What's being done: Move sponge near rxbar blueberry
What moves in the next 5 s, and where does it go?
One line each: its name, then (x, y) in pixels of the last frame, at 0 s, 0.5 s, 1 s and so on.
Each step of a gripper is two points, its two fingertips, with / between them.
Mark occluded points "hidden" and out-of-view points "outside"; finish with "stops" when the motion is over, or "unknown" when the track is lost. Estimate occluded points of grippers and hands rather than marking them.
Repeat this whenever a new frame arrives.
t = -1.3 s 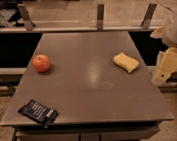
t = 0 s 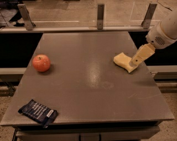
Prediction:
yellow sponge: (126, 63) (126, 63) (126, 62) (126, 61) (127, 60) (123, 56) (120, 52) (117, 49) (111, 58) (99, 74) (90, 83)
robot gripper: (131, 65)/(140, 48) (123, 67)/(133, 52) (119, 69)/(130, 55) (119, 67)/(127, 56) (121, 64)/(126, 57) (119, 61)/(122, 53) (116, 58)/(119, 48) (114, 55)/(117, 45) (109, 65)/(109, 52) (99, 83)/(93, 66) (92, 93)/(83, 74)

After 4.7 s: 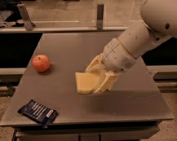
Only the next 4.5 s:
yellow sponge: (93, 82) (88, 84) (82, 86) (62, 91) (55, 94) (52, 96) (54, 96) stops
robot gripper: (94, 92)/(86, 73) (90, 94)/(81, 75) (84, 95)/(74, 77) (65, 99)/(55, 83) (58, 102)/(47, 87) (56, 104)/(43, 87) (61, 106)/(40, 84) (66, 108)/(40, 80) (73, 109)/(43, 74) (86, 105)/(57, 70)

